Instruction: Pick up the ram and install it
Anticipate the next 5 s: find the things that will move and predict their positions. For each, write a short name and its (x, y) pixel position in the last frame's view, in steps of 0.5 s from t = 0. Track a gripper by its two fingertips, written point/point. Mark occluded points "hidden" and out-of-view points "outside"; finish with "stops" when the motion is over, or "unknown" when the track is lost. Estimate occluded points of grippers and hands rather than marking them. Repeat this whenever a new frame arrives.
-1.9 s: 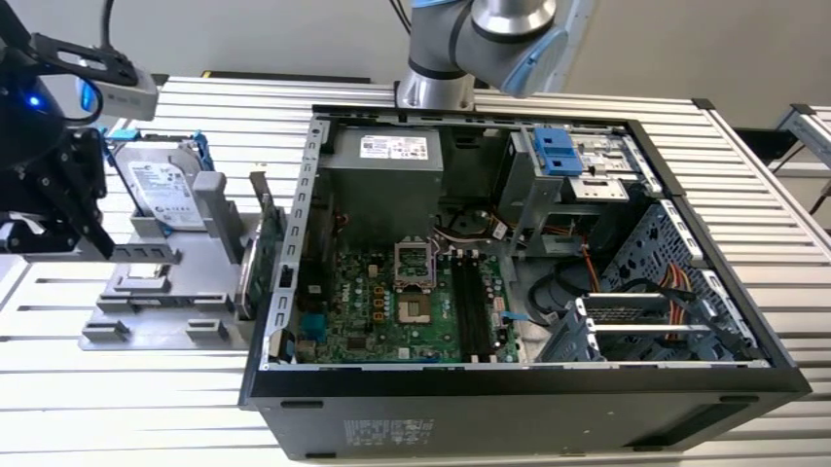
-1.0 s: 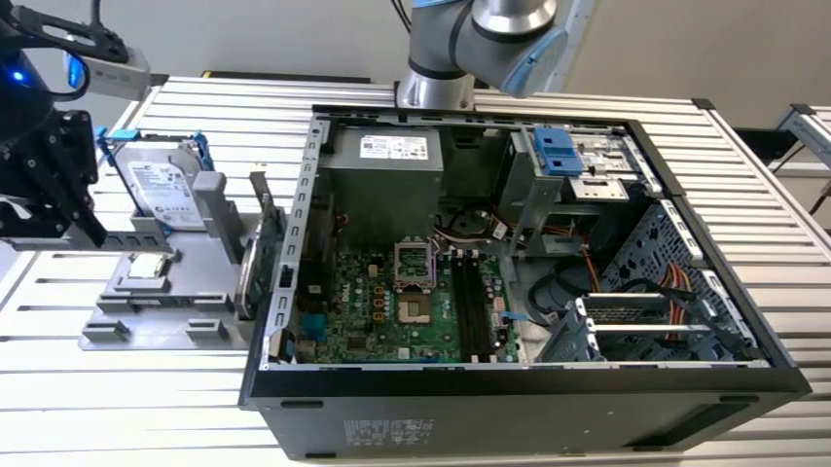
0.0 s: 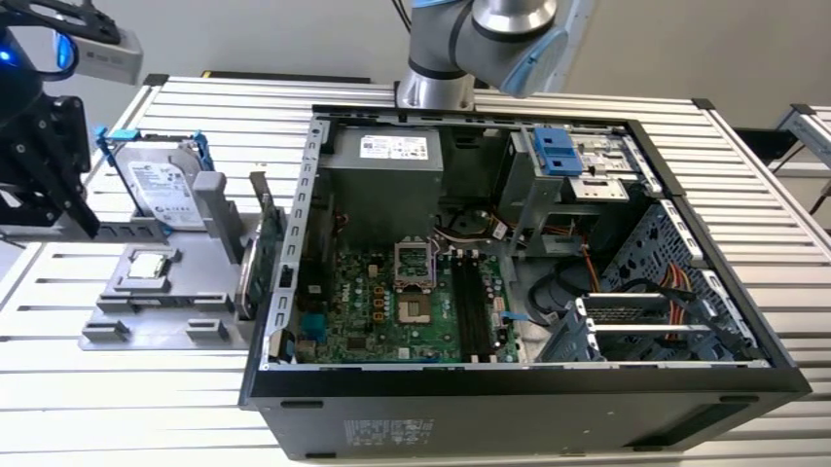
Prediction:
RAM stick: (81, 231) (78, 226) (76, 224) (75, 223) (75, 222) (76, 221) (82, 221) (90, 222) (99, 222) (109, 222) (119, 223)
gripper: (84, 231)/(84, 231) (80, 227)/(80, 227) (77, 223)/(77, 223) (75, 220)/(75, 220) (75, 220)/(75, 220) (75, 219)/(75, 219) (81, 220)/(81, 220) (91, 220)/(91, 220) (100, 220)/(100, 220) (111, 221)/(111, 221) (122, 221)/(122, 221)

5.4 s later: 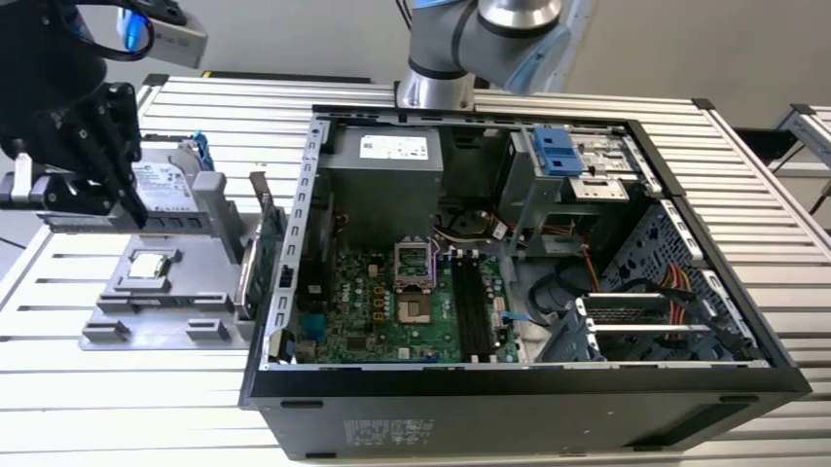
RAM stick: (127, 223) (143, 224) (157, 225) (170, 226) (182, 227) (194, 227) (203, 228) (213, 229) (222, 229) (231, 231) (240, 232)
gripper: (132, 222)/(132, 222) (147, 223)/(147, 223) (160, 224)/(160, 224) (173, 225)/(173, 225) (184, 225)/(184, 225) (196, 226)/(196, 226) (207, 227)/(207, 227) (218, 228)/(218, 228) (229, 228)/(229, 228) (239, 229)/(239, 229) (249, 230)/(249, 230)

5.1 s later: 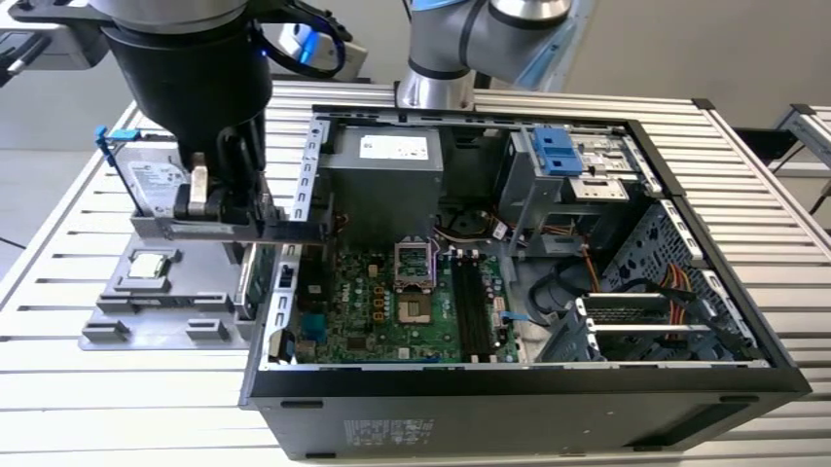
RAM stick: (241, 232) (253, 233) (262, 233) (271, 233) (279, 234) (286, 235) (293, 235) (304, 236) (314, 237) (323, 237) (335, 238)
gripper: (251, 230)/(251, 230) (261, 231)/(261, 231) (271, 232)/(271, 232) (280, 232)/(280, 232) (288, 233)/(288, 233) (293, 233)/(293, 233) (301, 233)/(301, 233) (310, 234)/(310, 234) (319, 235)/(319, 235) (330, 235)/(330, 235) (341, 237)/(341, 237)

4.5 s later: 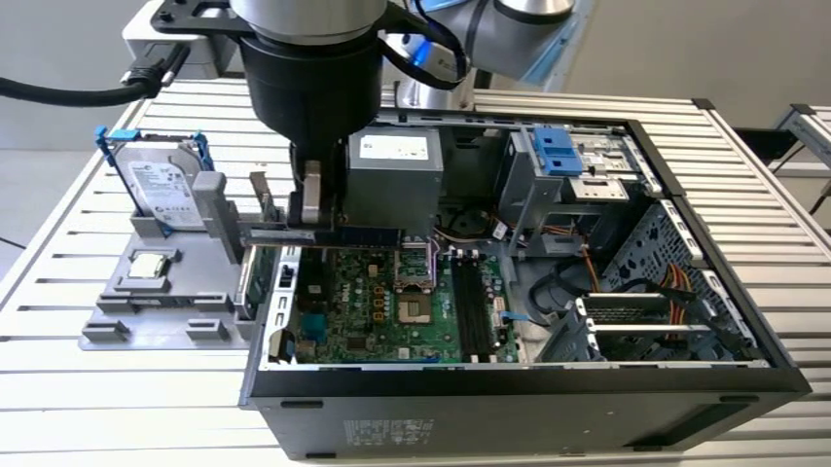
RAM stick: (323, 237) (335, 238) (347, 239) (359, 240) (373, 241) (386, 242) (397, 243) (408, 244) (419, 246) (431, 247) (444, 250)
gripper: (330, 235)/(330, 235) (341, 237)/(341, 237) (353, 238)/(353, 238) (367, 240)/(367, 240) (383, 242)/(383, 242) (396, 243)/(396, 243) (406, 244)/(406, 244) (416, 245)/(416, 245) (425, 246)/(425, 246) (438, 248)/(438, 248) (450, 250)/(450, 250)

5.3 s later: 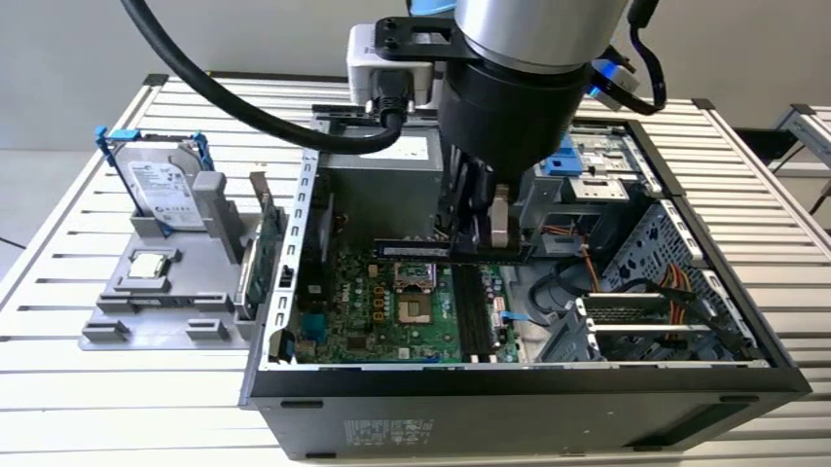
RAM stick: (452, 252) (470, 254) (488, 256) (507, 259) (519, 260) (527, 261) (535, 262) (535, 261) (535, 261) (535, 257) (534, 249)
gripper: (458, 251)/(458, 251) (473, 254)/(473, 254) (493, 256)/(493, 256) (510, 258)/(510, 258) (527, 260)/(527, 260) (538, 262)/(538, 262) (544, 263)/(544, 263) (544, 263)/(544, 263) (544, 263)/(544, 263) (543, 260)/(543, 260) (540, 250)/(540, 250)

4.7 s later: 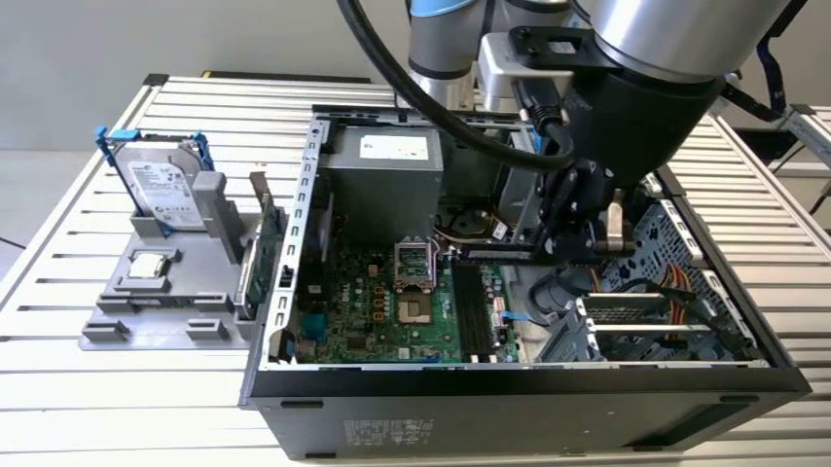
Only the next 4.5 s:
RAM stick: (535, 254) (534, 245) (532, 236) (528, 227) (526, 221) (524, 214) (522, 208) (520, 201) (518, 196) (518, 195)
gripper: (542, 256)/(542, 256) (539, 246)/(539, 246) (536, 238)/(536, 238) (534, 230)/(534, 230) (531, 223)/(531, 223) (529, 216)/(529, 216) (527, 209)/(527, 209) (525, 202)/(525, 202) (523, 196)/(523, 196) (523, 194)/(523, 194)

